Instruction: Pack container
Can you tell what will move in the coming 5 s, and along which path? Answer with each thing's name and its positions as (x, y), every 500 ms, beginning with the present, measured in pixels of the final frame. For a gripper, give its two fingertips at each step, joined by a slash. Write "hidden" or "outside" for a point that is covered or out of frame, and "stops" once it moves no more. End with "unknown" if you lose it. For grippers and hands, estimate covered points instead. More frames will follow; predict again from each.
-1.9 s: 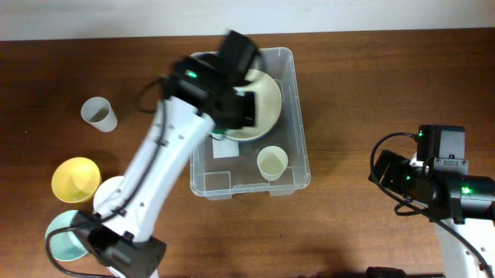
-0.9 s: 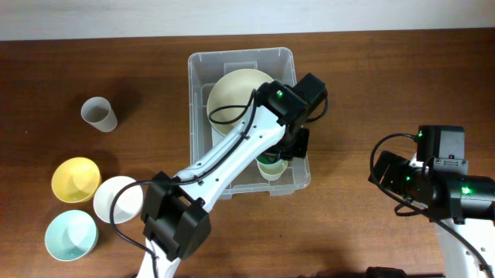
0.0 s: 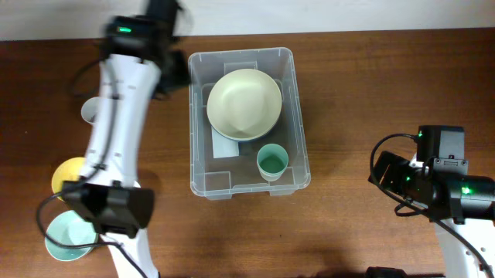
grey cup: (99, 114) (99, 114) (99, 114) (99, 114) (123, 101) (174, 101) (241, 126) (262, 150) (271, 157) stops
robot's left gripper: (153, 91)/(178, 81) (99, 97)/(121, 84) (99, 108)/(119, 96) (112, 109)/(115, 107) (118, 106)/(119, 106) (196, 83)/(197, 83) (260, 132)/(261, 132) (281, 152)/(281, 152) (287, 156)/(288, 156) (265, 147)/(288, 154) (95, 125)/(130, 108)
robot's right gripper: (378, 169)/(419, 189) (378, 169)/(419, 189) (378, 170)/(419, 189) (378, 170)/(419, 190) (378, 170)/(419, 190) (388, 175)/(429, 198) stops

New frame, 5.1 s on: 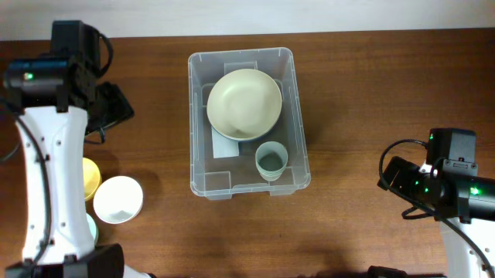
white bowl: (118, 199) (118, 199) (118, 199) (119, 201) (120, 203) (142, 189) (179, 165) (209, 154) (221, 160) (227, 164) (227, 164)
robot's left gripper: (87, 134)/(122, 116) (123, 182)/(152, 166) (126, 202)/(153, 186) (133, 199)/(149, 189) (140, 199)/(145, 196) (145, 184)/(145, 184) (181, 138)/(181, 138) (234, 147)/(234, 147) (242, 161)/(243, 161) (227, 156)/(239, 155) (101, 132)/(126, 116)

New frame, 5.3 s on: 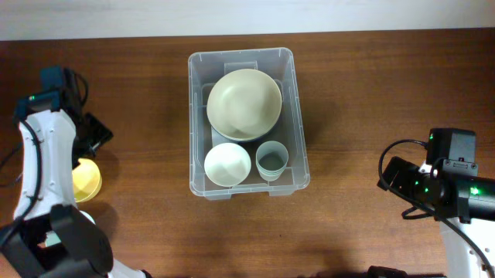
yellow bowl: (77, 180) (77, 180) (77, 180) (102, 173) (164, 154) (215, 142) (221, 151) (226, 160) (228, 164) stops
robot's left gripper: (81, 162)/(103, 144) (85, 181)/(105, 165) (99, 174)/(100, 173) (104, 146)/(104, 146) (184, 120)/(184, 120) (242, 143)/(242, 143) (238, 154)/(253, 155) (159, 125)/(175, 120) (61, 190)/(77, 170) (79, 224)/(92, 204) (91, 225)/(100, 213)

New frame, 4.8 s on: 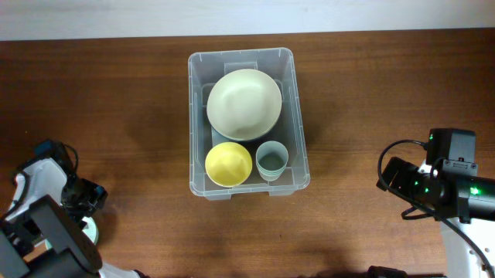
mint green bowl: (71, 236) (77, 233) (94, 191) (146, 160) (217, 153) (229, 164) stops
robot's left gripper: (87, 228)/(101, 209) (96, 218)/(96, 218) (101, 177)/(101, 177) (197, 129)/(197, 129) (240, 150)/(240, 150) (221, 153)/(244, 153) (140, 119)/(167, 111) (89, 117)/(129, 99) (86, 126)/(129, 111) (79, 178)/(125, 160) (79, 187)/(125, 169)
robot's right gripper: (386, 177)/(427, 200) (386, 177)/(427, 200) (386, 177)/(427, 200) (386, 177)/(427, 199) (386, 177)/(427, 199) (386, 177)/(427, 199) (378, 165)/(418, 184) (354, 110)/(392, 122) (360, 128)/(401, 137) (376, 165)/(419, 179) (375, 176)/(418, 190)

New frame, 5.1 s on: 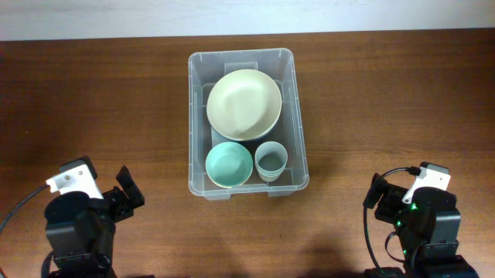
robot's left gripper: (79, 188)/(125, 169) (79, 188)/(125, 169) (79, 188)/(125, 169) (79, 188)/(125, 169) (79, 188)/(125, 169) (79, 188)/(125, 169) (79, 188)/(125, 169) (79, 190)/(126, 172) (98, 195)/(141, 182) (119, 174)/(163, 174) (132, 174)/(174, 181)
robot's right gripper: (375, 176)/(418, 190) (378, 168)/(421, 181) (374, 167)/(420, 174) (368, 165)/(412, 168) (360, 162)/(402, 165) (352, 168)/(392, 169) stops

